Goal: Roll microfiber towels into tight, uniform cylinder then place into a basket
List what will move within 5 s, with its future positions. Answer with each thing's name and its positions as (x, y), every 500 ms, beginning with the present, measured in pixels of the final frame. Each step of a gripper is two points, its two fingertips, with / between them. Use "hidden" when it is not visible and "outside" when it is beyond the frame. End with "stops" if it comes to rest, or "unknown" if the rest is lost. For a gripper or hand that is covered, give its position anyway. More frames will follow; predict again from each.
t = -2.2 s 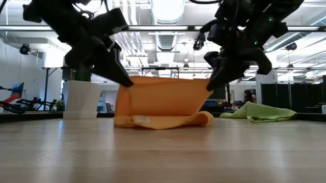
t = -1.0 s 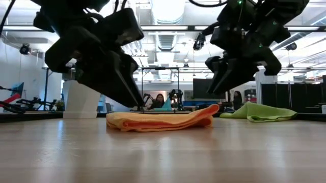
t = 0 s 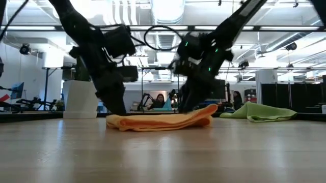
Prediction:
orange microfiber towel: (160, 121) (159, 121) (157, 118) (157, 105) (163, 93) (181, 104) (177, 86) (196, 112) (204, 112) (198, 118) (183, 124)
robot's left gripper: (125, 121)/(126, 120) (120, 128)/(120, 128) (124, 123)/(124, 123) (126, 82)/(126, 82) (131, 66)/(131, 66) (139, 92)/(139, 92) (139, 52)/(139, 52) (128, 110)/(128, 110) (130, 72)/(130, 72) (140, 111)/(140, 111) (138, 127)/(138, 127)
robot's right gripper: (184, 113)/(179, 114) (185, 123)/(179, 124) (188, 120)/(188, 120) (180, 80)/(180, 80) (212, 74)/(211, 74) (252, 74)/(252, 74) (204, 46)/(204, 46) (289, 89)/(288, 89) outside (294, 97)/(294, 97) (263, 117)/(263, 116)

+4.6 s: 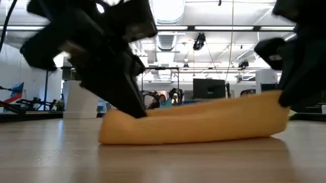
orange microfiber towel: (196, 122) (180, 125) (164, 128) (149, 130) (135, 131) (121, 132) (114, 132) (114, 133) (114, 134) (112, 135) (109, 133)
robot's left gripper: (141, 122)/(141, 122) (137, 120)/(137, 120) (127, 108)/(127, 108) (108, 135)/(108, 135) (92, 140)/(92, 140) (40, 178)/(40, 178) outside outside (17, 180)/(17, 180) (16, 178)/(16, 178) (12, 180)/(12, 180)
robot's right gripper: (283, 104)/(282, 104) (259, 112)/(259, 112) (223, 93)/(223, 93) (215, 122)/(215, 122) (207, 131)/(204, 129) (215, 113)/(201, 103) (275, 92)/(249, 69) (242, 111)/(221, 82) (219, 123)/(195, 94) (217, 123)/(194, 98) (210, 117)/(207, 115)

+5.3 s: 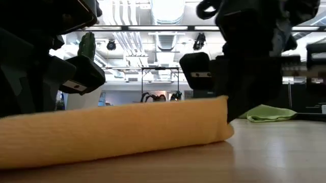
orange microfiber towel: (110, 130) (106, 123) (110, 119) (122, 114) (129, 119) (130, 127) (126, 128) (122, 124) (120, 128) (122, 127) (159, 118)
robot's left gripper: (5, 157)/(5, 157) (12, 143)/outside (53, 38)/(1, 11) (124, 76)/(95, 85) (133, 93)/(120, 105) (114, 123)/(100, 133) (101, 135)/(83, 146) (104, 133)/(92, 141) (110, 131)/(102, 137) (106, 128)/(95, 133) (102, 129)/(89, 134)
robot's right gripper: (223, 119)/(222, 119) (219, 115)/(218, 115) (210, 119)/(210, 119) (210, 125)/(210, 126) (213, 129)/(213, 129) (214, 129)/(213, 130) (216, 109)/(200, 117) (190, 42)/(171, 43) (164, 143)/(140, 111) (162, 157)/(142, 135) (154, 155)/(149, 151)

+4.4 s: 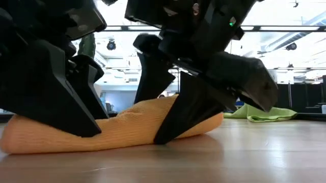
orange microfiber towel: (115, 129) (152, 120) (189, 110) (235, 95) (303, 64) hidden hidden hidden hidden hidden hidden
robot's left gripper: (106, 129)/(94, 134) (104, 129)/(91, 134) (83, 92)/(66, 93) (112, 21)/(111, 22) (139, 19)/(140, 21) (141, 20)/(140, 23) (142, 17)/(141, 19) (140, 24)/(138, 27) stops
robot's right gripper: (161, 153)/(141, 125) (158, 157)/(147, 150) (167, 155)/(166, 154) (244, 98)/(243, 98) outside outside outside outside outside outside outside

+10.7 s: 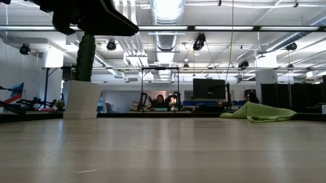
robot's left gripper: (138, 29)/(137, 31) (138, 29)/(137, 31) (138, 29)/(137, 31) (138, 29)/(137, 31) (138, 30)/(137, 32) (149, 34)/(151, 36) (165, 43)/(168, 41) (171, 52)/(175, 48) (175, 51)/(178, 46) (177, 45)/(181, 41) (179, 47)/(183, 45)
robot's right gripper: outside outside outside outside outside (259, 67)/(259, 67) (246, 81)/(246, 81) (239, 87)/(239, 87) (235, 94)/(235, 94) (222, 80)/(222, 80) (225, 85)/(226, 82)

